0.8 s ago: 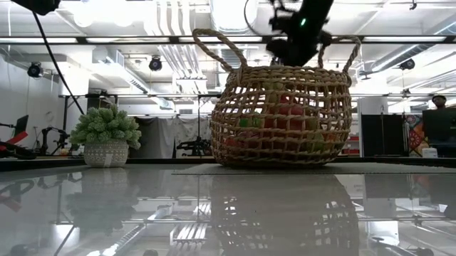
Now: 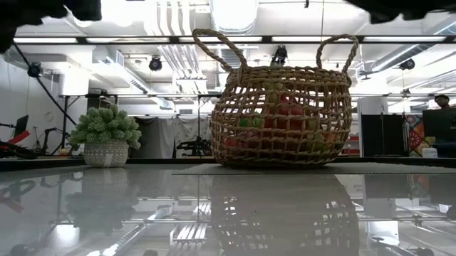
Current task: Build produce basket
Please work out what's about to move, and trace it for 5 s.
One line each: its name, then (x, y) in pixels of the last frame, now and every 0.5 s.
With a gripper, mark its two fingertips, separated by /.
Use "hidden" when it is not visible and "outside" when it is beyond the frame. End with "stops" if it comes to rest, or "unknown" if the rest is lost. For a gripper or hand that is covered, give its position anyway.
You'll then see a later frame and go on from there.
robot's left gripper: outside (125, 26)/(121, 22) (127, 30)/(123, 26) (130, 36)/(127, 32) (135, 46)/(133, 44) (140, 64)/(138, 63) (143, 101)/(140, 102) (137, 143)/(132, 148) (132, 166)/(126, 173) (146, 148)/(142, 153) (146, 147)/(142, 152)
robot's right gripper: (330, 6)/(328, 8) (322, 26)/(322, 26) (340, 28)/(340, 28) (345, 26)/(345, 26) (360, 33)/(359, 33) (355, 45)/(354, 45) (356, 79)/(356, 79) (346, 91)/(346, 91) (345, 92)/(345, 92) stops

